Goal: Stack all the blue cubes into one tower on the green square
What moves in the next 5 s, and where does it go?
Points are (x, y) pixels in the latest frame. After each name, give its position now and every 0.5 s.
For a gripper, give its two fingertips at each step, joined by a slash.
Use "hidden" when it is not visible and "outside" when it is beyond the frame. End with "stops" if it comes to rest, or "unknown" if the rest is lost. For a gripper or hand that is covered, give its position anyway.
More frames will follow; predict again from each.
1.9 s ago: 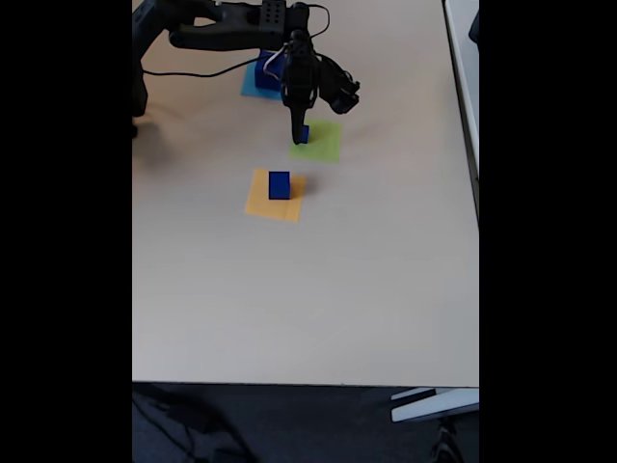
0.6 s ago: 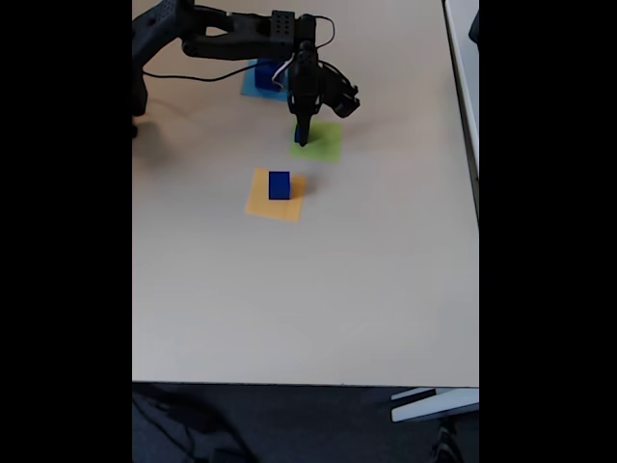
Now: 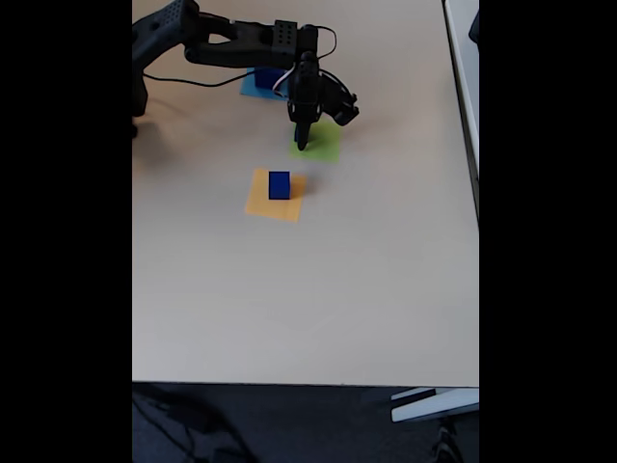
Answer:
small blue cube: (302, 134) (302, 130) (300, 128) (298, 126) (296, 124) (286, 150) (282, 160) (278, 167) (278, 169) stops
gripper: (302, 126)/(302, 148) (302, 125)/(302, 135) (299, 125)/(299, 132) (300, 125)/(300, 133) (297, 121)/(296, 128) (287, 145)/(287, 153) (282, 153)/(282, 161) (280, 164)/(281, 172) (279, 163)/(279, 171) stops

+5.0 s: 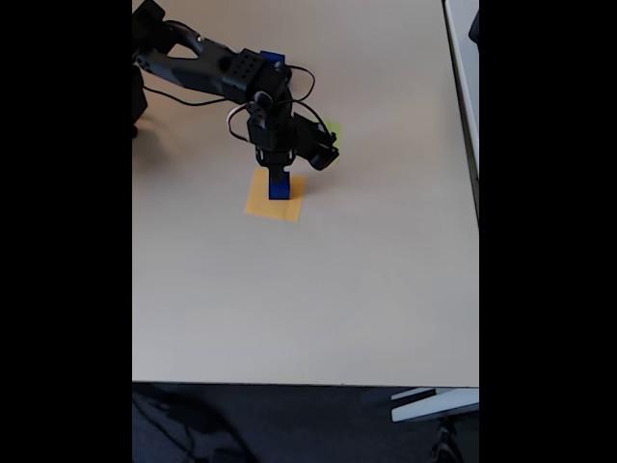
gripper: (278, 168)/(278, 176) (281, 171)/(281, 179) (283, 168)/(283, 176) (284, 168)/(283, 176) (281, 171)/(281, 178) (280, 170)/(280, 178) (280, 171)/(279, 179) (280, 171)/(279, 181) (280, 172)/(280, 183) (281, 171)/(281, 185) (284, 166)/(284, 192)

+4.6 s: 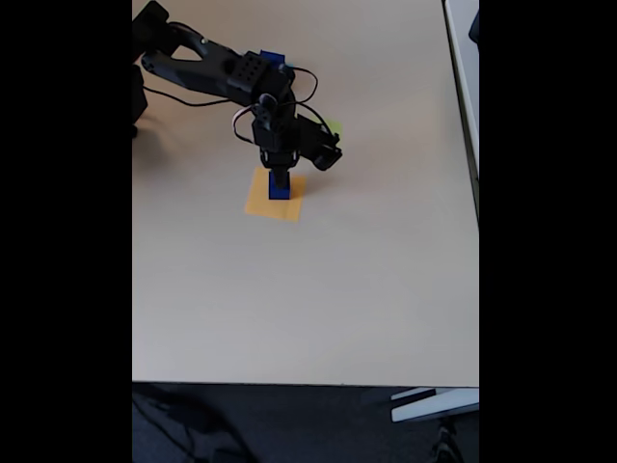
gripper: (282, 170)/(282, 184) (284, 165)/(285, 193) (307, 143)/(311, 171) (318, 46)/(319, 73) (308, 16)/(306, 43) (292, 30)/(287, 56) (284, 40)/(280, 63) (278, 45)/(273, 66) (278, 50)/(274, 69) stops

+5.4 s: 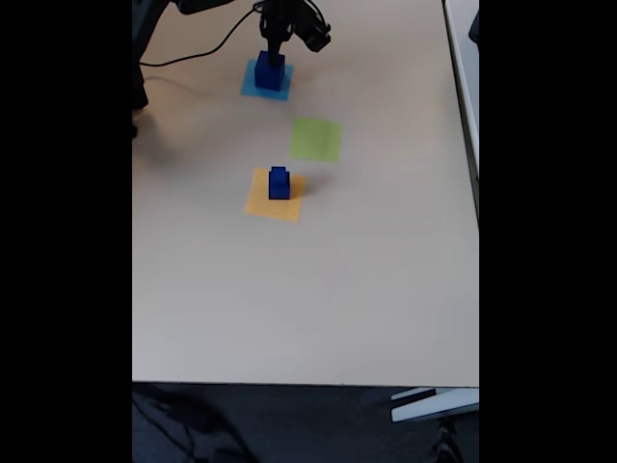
tiny blue cube: (273, 62) (273, 60) (273, 58) (276, 59) (275, 75) (274, 94) (272, 114) (277, 134) (282, 153) (281, 166) (280, 169)
gripper: (276, 54)/(274, 65) (275, 55)/(274, 61) (274, 55)/(274, 58) (276, 59)/(275, 61) (280, 58)/(280, 60) (278, 84)/(278, 87) (271, 111)/(272, 114) (283, 135)/(284, 138) (281, 149)/(282, 152) (282, 159)/(282, 162) (280, 164)/(280, 166)

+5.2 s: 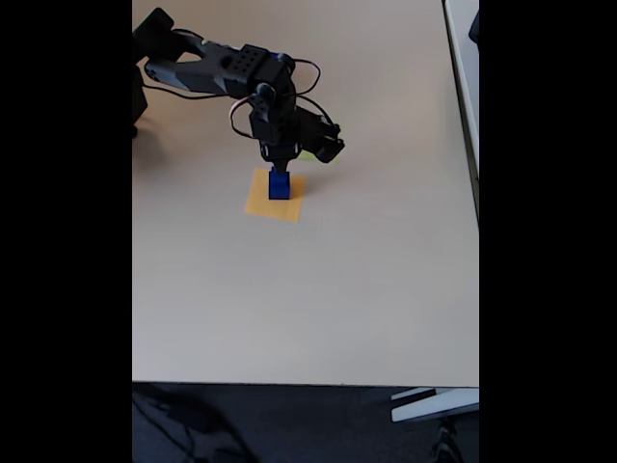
gripper: (282, 165)/(282, 167) (282, 164)/(282, 167) (282, 164)/(282, 167) (282, 165)/(282, 168) (282, 166)/(282, 168) (282, 166)/(282, 168) (281, 167)/(281, 170) (281, 167)/(281, 174) (282, 167)/(284, 181) (287, 155)/(290, 171) (301, 120)/(306, 139)

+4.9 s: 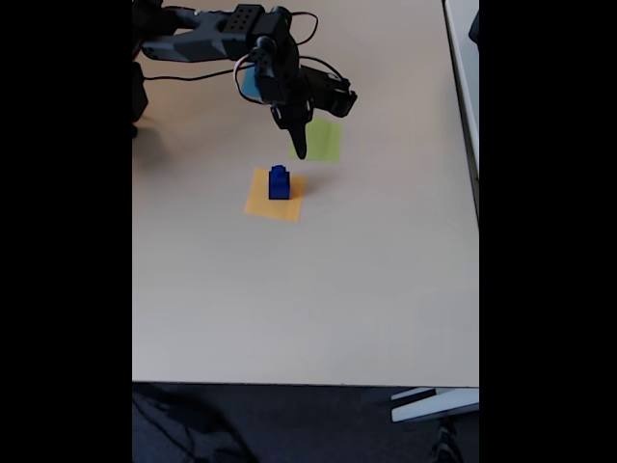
large blue cube: (270, 70) (270, 70) (270, 70) (270, 70) (270, 70) (270, 70) (270, 70) (271, 70) (272, 71) (275, 75) (280, 88)
gripper: (297, 137)/(303, 157) (302, 44)/(298, 65) (281, 28)/(274, 57) (283, 38)/(273, 75) (279, 39)/(270, 73) (279, 53)/(273, 85) (275, 58)/(270, 86) (274, 63)/(271, 81) (276, 62)/(273, 78) (277, 65)/(274, 81) (281, 80)/(279, 97)

